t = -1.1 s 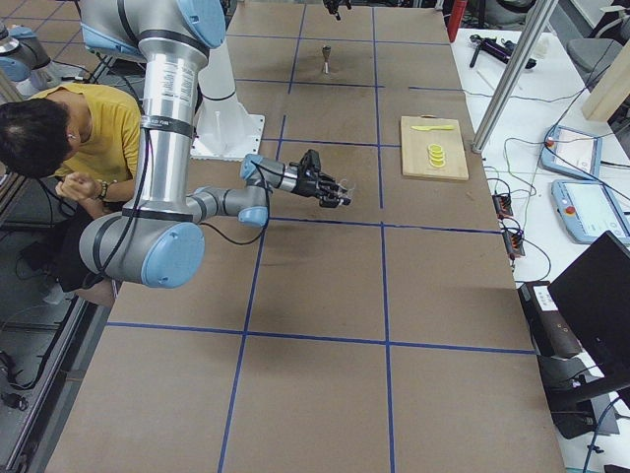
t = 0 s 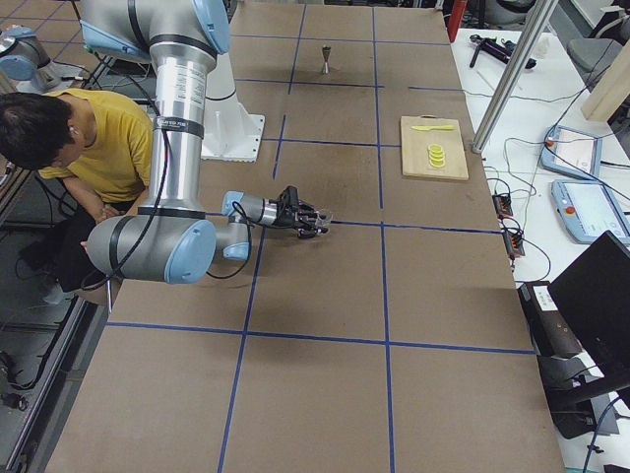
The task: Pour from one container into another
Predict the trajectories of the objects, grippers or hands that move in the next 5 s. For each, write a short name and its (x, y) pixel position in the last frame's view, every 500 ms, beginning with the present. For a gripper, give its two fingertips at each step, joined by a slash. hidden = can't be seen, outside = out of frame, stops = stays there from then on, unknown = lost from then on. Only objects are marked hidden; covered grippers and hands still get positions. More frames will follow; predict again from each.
robot's left gripper: (354, 3)/(348, 12) (354, 3)/(348, 11) (354, 3)/(348, 11) (354, 3)/(349, 11) (354, 2)/(349, 10) (352, 3)/(348, 11) (346, 4)/(341, 11) (343, 5)/(338, 13) (340, 11)/(336, 17) (334, 10)/(329, 16) (330, 8)/(325, 15)
robot's right gripper: (326, 219)/(328, 231) (323, 221)/(324, 232) (321, 219)/(324, 233) (318, 212)/(321, 233) (303, 218)/(309, 240) (289, 236)/(295, 260) (309, 266)/(316, 294) (334, 282)/(343, 315) (336, 275)/(344, 308) (335, 276)/(342, 309) (333, 279)/(340, 312)

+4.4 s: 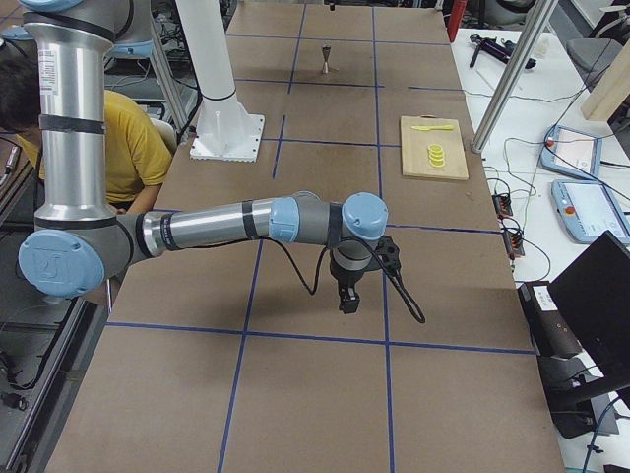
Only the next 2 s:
robot's left gripper: (335, 10)/(330, 17) (331, 9)/(325, 15) (334, 1)/(330, 9) outside/(344, 2) outside
robot's right gripper: (335, 275)/(343, 308) (333, 279)/(341, 312) (329, 283)/(336, 316) (321, 290)/(330, 323) (319, 291)/(327, 325)

